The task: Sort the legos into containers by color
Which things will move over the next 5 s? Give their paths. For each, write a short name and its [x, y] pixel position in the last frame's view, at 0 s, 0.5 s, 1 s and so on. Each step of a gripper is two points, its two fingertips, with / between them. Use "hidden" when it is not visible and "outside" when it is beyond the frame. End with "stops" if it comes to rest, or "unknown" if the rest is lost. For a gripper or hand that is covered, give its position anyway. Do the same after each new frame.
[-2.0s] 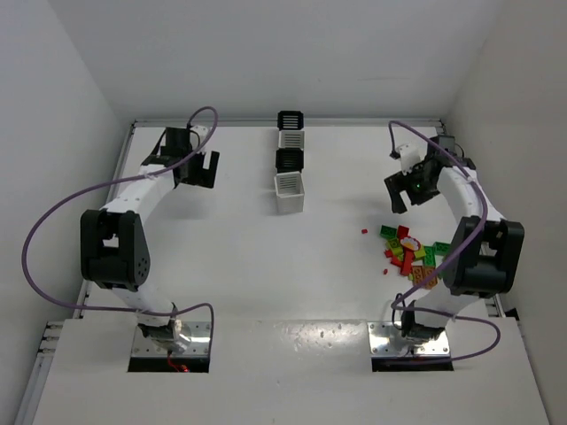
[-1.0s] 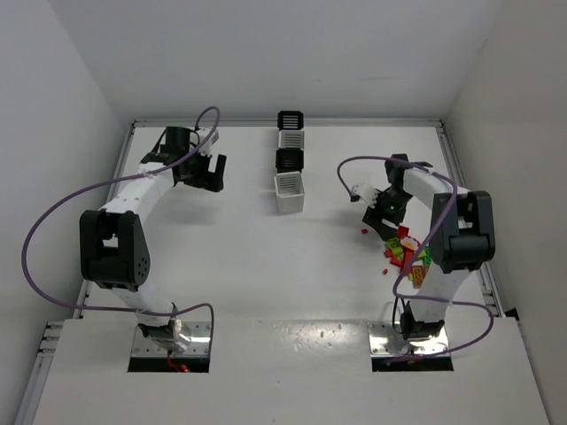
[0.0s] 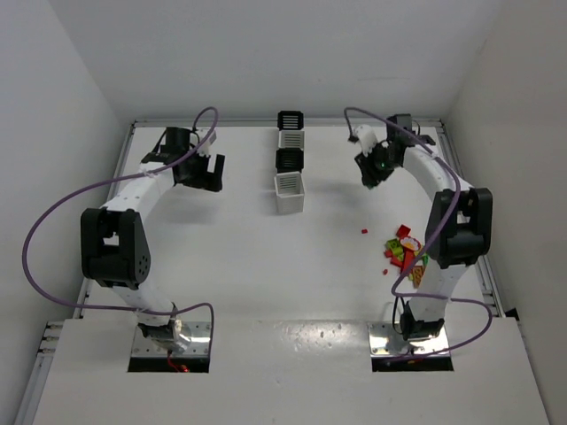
green rectangular brick: [369, 184] [311, 123] hidden hidden hidden hidden hidden hidden hidden hidden hidden
green rectangular brick: hidden [442, 249] [442, 249] [442, 249] [442, 249] [442, 249] [442, 249] [442, 249] hidden hidden [345, 136]
robot's left gripper: [195, 181]/[221, 187] [184, 179]/[212, 181] [178, 176]/[206, 177] [176, 176]/[204, 176] [180, 167]/[208, 169] [199, 168]/[224, 174] [205, 178]/[228, 184] [203, 182]/[227, 187] [203, 181]/[226, 186] [202, 182]/[226, 186] [200, 171]/[224, 175]
robot's right gripper: [364, 182]/[370, 176] [309, 110]/[316, 106] [286, 114]/[293, 110] [284, 112]/[299, 105] [345, 118]/[355, 112] [445, 210]/[457, 197] [447, 252]/[445, 233] [440, 252]/[437, 233] [437, 258]/[434, 241] [435, 253]/[434, 245] [379, 177]/[382, 169]

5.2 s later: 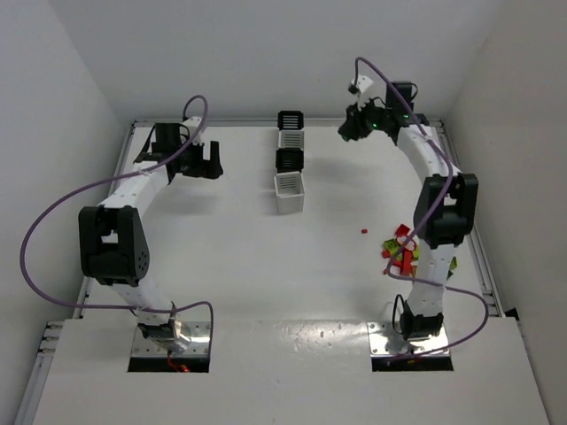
green rectangular brick: [345, 136] [295, 111] [287, 118] hidden hidden hidden hidden hidden hidden hidden hidden
long green brick: hidden [427, 255] [427, 255] [427, 255] [427, 255] [427, 255] [427, 255] [427, 255] [427, 255] [425, 255] [420, 246]
robot's left gripper: [198, 167]/[223, 171] [192, 171]/[217, 174] [189, 174]/[215, 176] [190, 172]/[216, 174] [207, 176]/[231, 181] [216, 184]/[240, 189] [217, 191]/[240, 195] stops
robot's right gripper: [340, 130]/[345, 125] [283, 107]/[289, 104] [283, 110]/[291, 107] [304, 113]/[313, 106] [417, 208]/[425, 198] [427, 265]/[433, 254] [414, 262]/[424, 254] [424, 260]/[436, 252] [423, 264]/[435, 256] [423, 266]/[433, 262] [418, 262]/[426, 260]

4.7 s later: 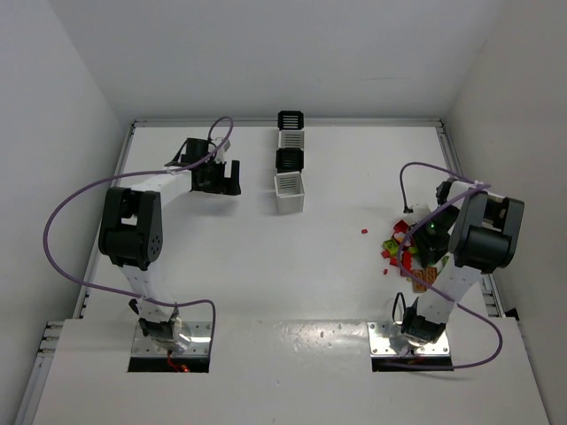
long green brick: [424, 255] [417, 239] [381, 213] [346, 187] [317, 168] [313, 167] [310, 157] [290, 127] [283, 116] hidden hidden
robot's left gripper: [217, 189]/[241, 192] [219, 191]/[242, 194] [237, 188]/[257, 188] [291, 164]/[304, 165] [303, 169]/[316, 170] [309, 166]/[314, 167] [309, 161]/[311, 161] [286, 115]/[289, 115] [279, 111]/[282, 111] [273, 112]/[292, 115] [267, 97]/[289, 102]
robot's right gripper: [424, 266]/[432, 263] [416, 251]/[423, 248] [402, 217]/[408, 212] [344, 187]/[348, 181] [320, 181]/[323, 174] [315, 181]/[319, 174] [317, 187]/[329, 172] [367, 202]/[387, 191] [395, 217]/[416, 210] [408, 233]/[425, 225] [427, 262]/[437, 248]

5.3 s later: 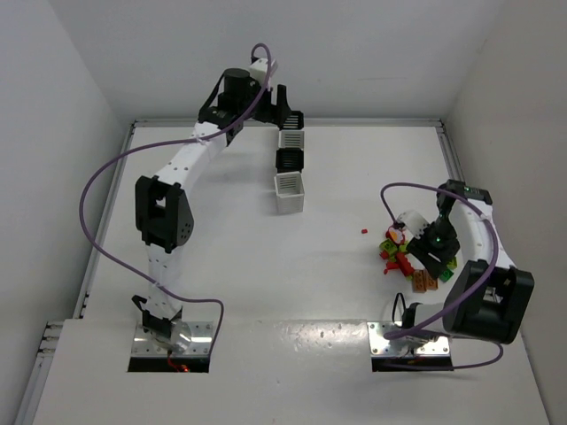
green square brick: [445, 274] hidden hidden hidden hidden hidden hidden hidden [358, 170] [325, 153] [322, 152]
red rounded flower piece: [395, 236] [395, 236] [395, 236] [395, 236] [395, 236] [395, 236] [392, 234] [387, 230] stops
robot's left gripper: [269, 104]/[290, 112] [271, 104]/[293, 112] [273, 105]/[294, 114] [272, 101]/[294, 110] [271, 101]/[293, 109] [270, 104]/[292, 114] [266, 112]/[288, 121] [246, 120]/[267, 122] [273, 150]/[293, 156] [296, 159]/[315, 165] [308, 154]/[325, 157]
robot's right gripper: [434, 278]/[442, 265] [444, 298]/[454, 290] [449, 292]/[466, 281] [442, 297]/[458, 286] [443, 295]/[458, 284] [439, 288]/[453, 276] [438, 280]/[447, 272] [396, 212]/[404, 206] [334, 164]/[338, 168] [320, 144]/[322, 155] [319, 145]/[320, 157]

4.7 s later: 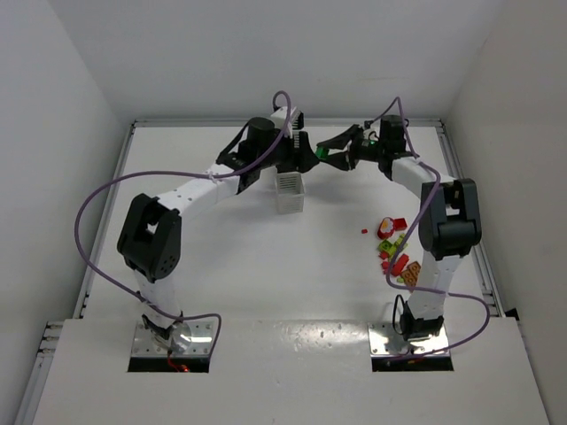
robot's left gripper: [301, 155]/[319, 160] [311, 152]/[327, 155] [324, 151]/[330, 153] [299, 140]/[305, 141] [285, 112]/[291, 112] [284, 114]/[291, 115] [277, 105]/[301, 112] [264, 104]/[290, 114] [256, 127]/[278, 139] [251, 154]/[273, 163] [247, 153]/[270, 161]
robot's right gripper: [318, 146]/[320, 157] [318, 144]/[319, 156] [320, 141]/[321, 155] [377, 115]/[388, 130] [387, 163]/[410, 162] [395, 166]/[419, 165] [397, 176]/[422, 173] [420, 210]/[442, 205] [441, 244]/[458, 232] [452, 247]/[456, 229] [449, 263]/[448, 243]

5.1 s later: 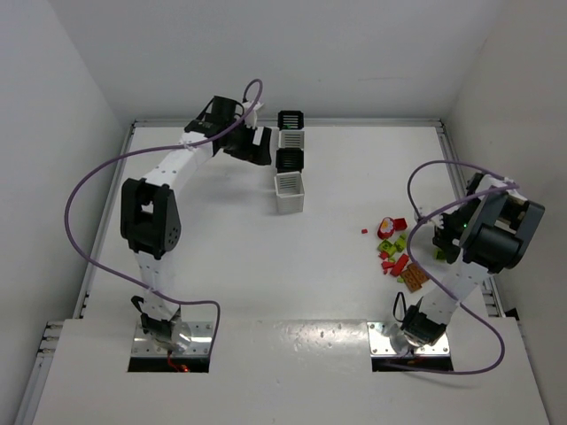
lime square brick: [442, 253] [440, 256] hidden hidden [358, 136] [293, 127] [292, 134] hidden hidden hidden hidden
robot's left gripper: [248, 154]/[270, 162] [249, 156]/[271, 163] [248, 161]/[270, 167] [237, 165]/[260, 168] [218, 157]/[242, 158] [208, 161]/[233, 162] [209, 161]/[233, 162] [232, 157]/[256, 162] [320, 178]/[331, 189] [367, 236]/[365, 251] [381, 244]/[379, 255]
robot's right gripper: [448, 263]/[446, 243] [443, 266]/[441, 247] [434, 263]/[434, 259] [429, 203]/[430, 197] [352, 134]/[354, 129] [292, 121]/[295, 117] [289, 134]/[292, 130] [287, 144]/[297, 132] [426, 126]/[443, 124] [424, 186]/[441, 185] [437, 180]/[453, 183]

